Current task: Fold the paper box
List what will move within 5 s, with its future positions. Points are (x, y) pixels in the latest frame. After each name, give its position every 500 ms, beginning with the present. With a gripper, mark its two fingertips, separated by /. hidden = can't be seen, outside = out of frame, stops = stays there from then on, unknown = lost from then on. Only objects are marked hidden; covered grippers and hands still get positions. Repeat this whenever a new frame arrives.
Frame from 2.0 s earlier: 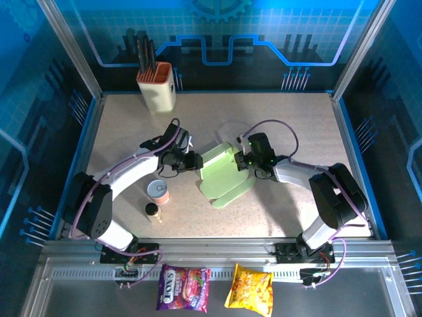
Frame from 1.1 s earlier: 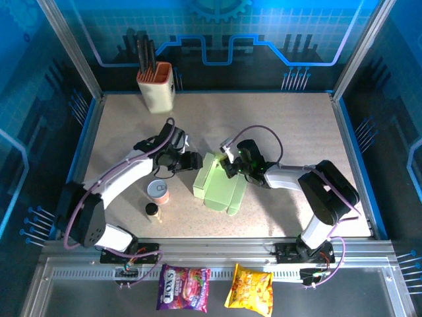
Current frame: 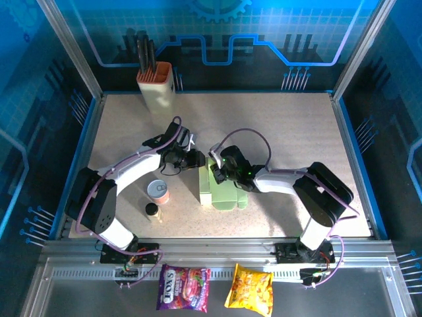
light green paper box: (222, 184) (222, 186) (220, 188) (220, 190) (220, 190) (219, 190) (219, 190) (218, 191) (218, 192) (219, 192) (220, 194)
robot's left gripper: (197, 165)/(204, 164) (195, 164)/(204, 161) (199, 163)/(205, 161) (199, 163)/(206, 161) (200, 163)/(208, 160) (201, 163)/(210, 159) (201, 164)/(211, 159) (202, 164)/(212, 160) (202, 164)/(212, 160) stops
robot's right gripper: (213, 166)/(214, 166) (213, 167)/(213, 167) (214, 169)/(215, 169) (215, 170)/(215, 169) (215, 170)/(215, 169) (215, 169)/(215, 169) (215, 169)/(215, 169) (210, 174)/(214, 171) (226, 165)/(231, 161) (215, 171)/(219, 165) (210, 172)/(212, 168)

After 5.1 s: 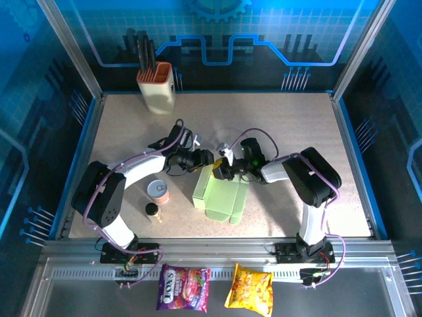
light green paper box: (221, 194) (214, 196) (211, 198) (209, 198) (207, 198) (207, 198) (206, 198) (207, 198) (208, 197) (211, 196) (214, 196)
robot's left gripper: (205, 167)/(214, 163) (203, 166)/(213, 163) (200, 168)/(210, 165) (200, 168)/(209, 166) (198, 168)/(208, 165) (196, 168)/(208, 165) (189, 166)/(202, 163) (180, 176)/(189, 172) (186, 179)/(195, 175) stops
robot's right gripper: (210, 172)/(211, 168) (208, 171)/(209, 170) (207, 171)/(207, 171) (204, 173)/(206, 169) (201, 172)/(205, 167) (205, 178)/(210, 172) (201, 177)/(206, 171) (201, 175)/(204, 171) (202, 172)/(203, 171) (203, 173)/(206, 170) (203, 175)/(208, 170)

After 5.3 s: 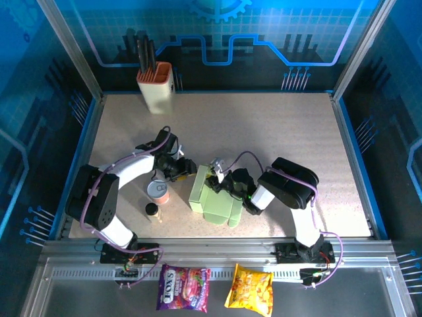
light green paper box: (216, 196) (213, 197) (218, 195) (219, 195) (220, 195) (221, 195) (221, 195) (221, 193) (220, 184) (219, 174) (218, 168)
robot's left gripper: (186, 177)/(195, 173) (189, 176)/(196, 172) (188, 175)/(197, 172) (184, 167)/(195, 164) (191, 163)/(208, 160) (195, 172)/(213, 170) (198, 174)/(212, 172) (198, 173)/(208, 172) (196, 171)/(206, 171) (190, 153)/(200, 151) (194, 151)/(203, 148)
robot's right gripper: (202, 173)/(207, 168) (202, 170)/(203, 168) (202, 171)/(206, 166) (209, 180)/(216, 173) (224, 171)/(231, 164) (233, 166)/(241, 159) (235, 169)/(243, 162) (235, 169)/(244, 162) (238, 167)/(247, 161) (248, 162)/(258, 161) (236, 168)/(240, 167)

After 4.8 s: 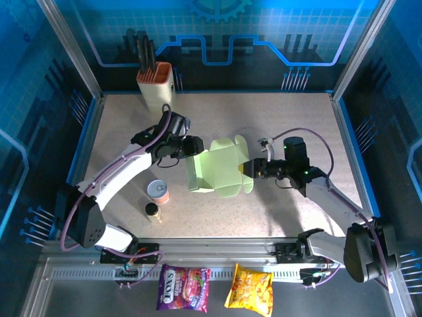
light green paper box: (218, 168) (218, 167) (222, 165) (226, 167) (225, 172) (222, 174) stops
robot's left gripper: (193, 151)/(201, 148) (194, 150)/(203, 147) (186, 149)/(200, 144) (176, 153)/(190, 150) (192, 171)/(197, 169) (197, 177)/(202, 175) (196, 174)/(201, 171) (198, 175)/(202, 173) (197, 177)/(202, 175) stops
robot's right gripper: (239, 167)/(246, 167) (236, 167)/(238, 167) (241, 162)/(242, 162) (239, 166)/(240, 166) (230, 159)/(230, 159) (230, 160)/(230, 160) stops

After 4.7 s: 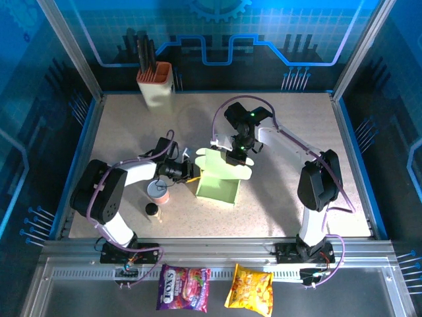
light green paper box: (222, 176) (222, 177) (220, 173) (217, 166) (217, 165) (217, 165) (217, 165) (217, 165) (218, 164) (217, 164) (218, 160)
robot's left gripper: (198, 178)/(201, 176) (201, 178)/(204, 177) (190, 175)/(200, 173) (177, 158)/(190, 157) (180, 150)/(191, 153) (183, 154)/(194, 157) (190, 151)/(199, 153) (192, 151)/(198, 153) (194, 153)/(196, 153) stops
robot's right gripper: (229, 163)/(229, 163) (230, 163)/(230, 163) (228, 159)/(228, 158) (225, 155)/(225, 149) (232, 146)/(237, 134) (247, 156)/(259, 150) (246, 156)/(254, 154) (242, 157)/(247, 155) (241, 156)/(243, 155) (240, 156)/(241, 156) (241, 151)/(241, 151)

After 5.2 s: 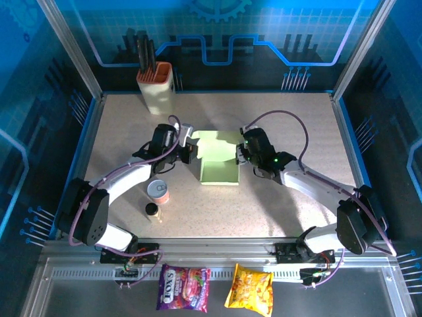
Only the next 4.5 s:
light green paper box: (219, 157) (222, 153) (220, 148) (220, 151) (220, 155) (218, 158) stops
robot's left gripper: (198, 149)/(198, 149) (201, 146)/(201, 146) (203, 139)/(205, 140) (204, 140)/(205, 140) (203, 147)/(204, 147) (202, 155)/(205, 156) (195, 163)/(200, 164) (192, 152)/(200, 155) (207, 150)/(214, 151) (209, 156)/(216, 157)
robot's right gripper: (240, 147)/(241, 147) (240, 143)/(240, 143) (240, 140)/(240, 140) (239, 142)/(240, 142) (239, 148)/(239, 148) (238, 153)/(238, 153) (235, 156)/(235, 156) (237, 161)/(237, 161) (236, 162)/(236, 162) (234, 169)/(240, 168)

